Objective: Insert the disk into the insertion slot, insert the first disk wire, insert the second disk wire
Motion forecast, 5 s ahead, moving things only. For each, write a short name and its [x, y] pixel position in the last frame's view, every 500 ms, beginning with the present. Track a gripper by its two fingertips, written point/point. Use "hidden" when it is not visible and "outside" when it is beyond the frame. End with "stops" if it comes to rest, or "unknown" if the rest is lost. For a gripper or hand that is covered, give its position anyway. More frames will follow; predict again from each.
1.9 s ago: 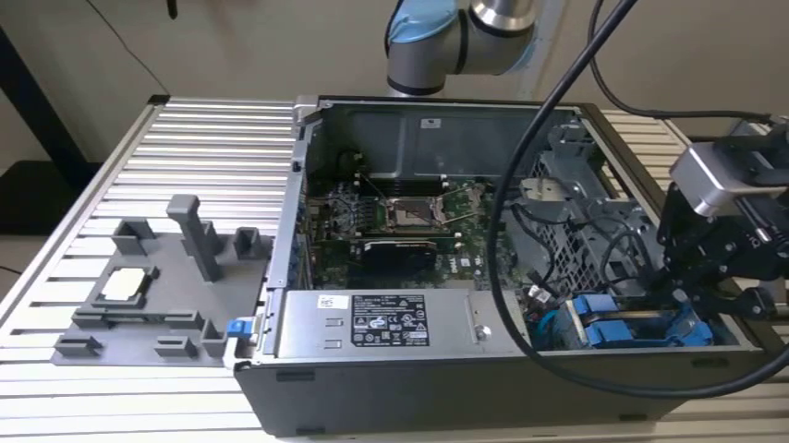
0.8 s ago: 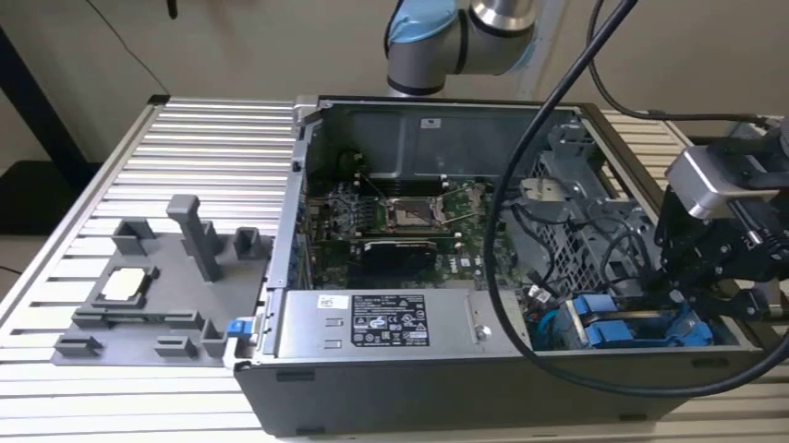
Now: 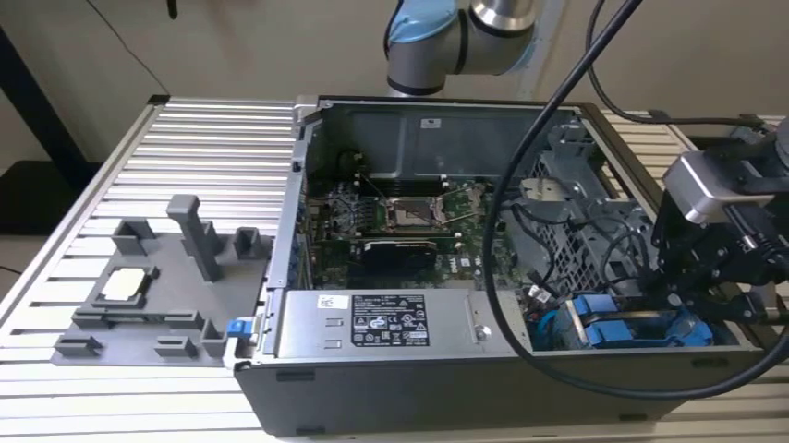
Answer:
gripper: [653, 289]/[658, 299] [654, 282]/[663, 298] [666, 269]/[675, 285] [678, 254]/[688, 271] [688, 242]/[698, 259] [688, 242]/[698, 259] [682, 235]/[692, 251] [672, 222]/[681, 238] [661, 209]/[670, 223] [657, 204]/[666, 218] [657, 203]/[666, 217]

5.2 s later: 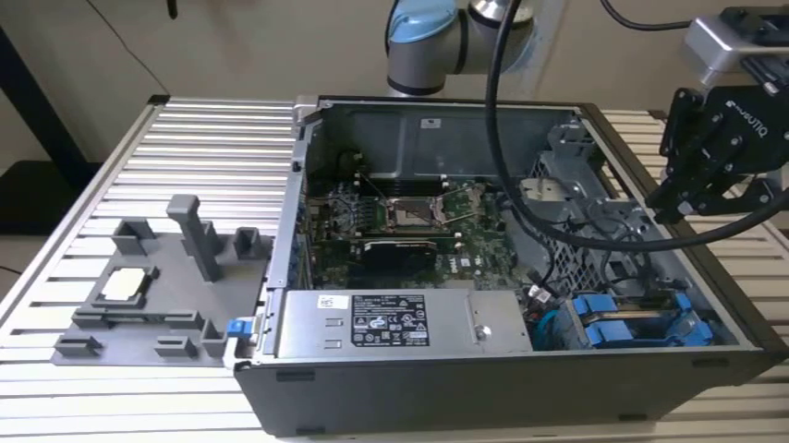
gripper: [656, 203]/[665, 217] [647, 203]/[655, 218] [632, 204]/[639, 218] [616, 205]/[623, 219] [598, 207]/[604, 221] [583, 209]/[590, 223] [581, 209]/[587, 223] [579, 211]/[585, 225] [578, 210]/[584, 224] [571, 204]/[577, 218] [572, 208]/[577, 223]

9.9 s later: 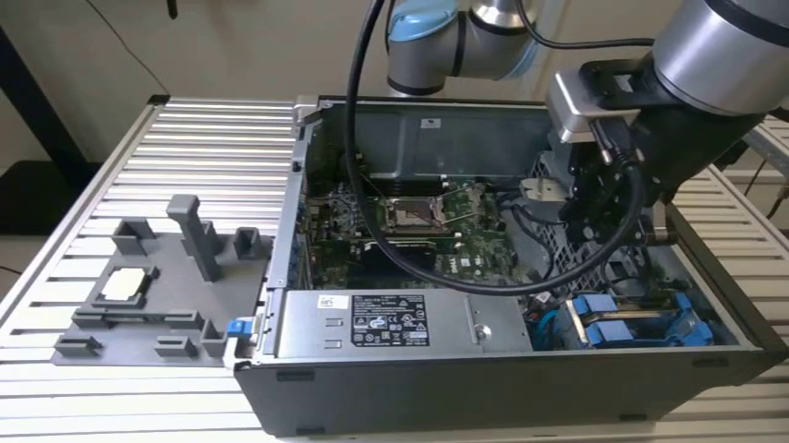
gripper: [571, 217]/[578, 237] [572, 213]/[580, 232] [568, 212]/[576, 231] [564, 212]/[572, 232] [563, 211]/[571, 231] [564, 215]/[568, 226] [563, 215]/[567, 226] [564, 219]/[566, 222] [565, 219]/[566, 222] [564, 219]/[568, 231] [564, 227]/[571, 243]

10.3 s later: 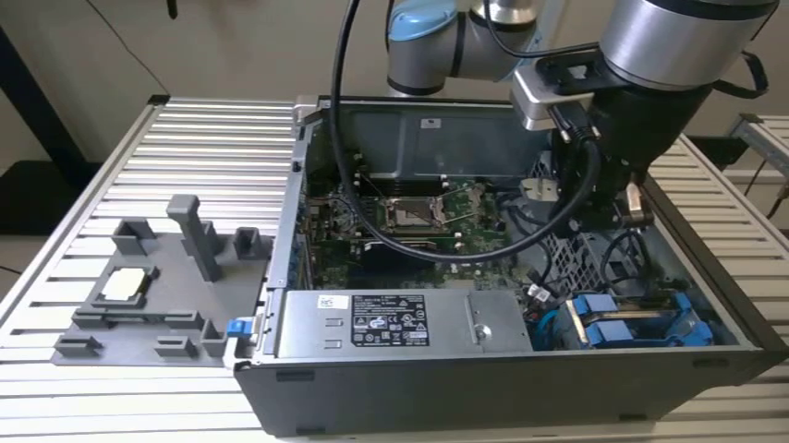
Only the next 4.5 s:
gripper: [562, 223]/[566, 231] [560, 217]/[570, 236] [560, 211]/[570, 230] [559, 207]/[568, 225] [558, 204]/[567, 223] [555, 203]/[564, 222] [551, 203]/[560, 221] [551, 207]/[556, 218] stops

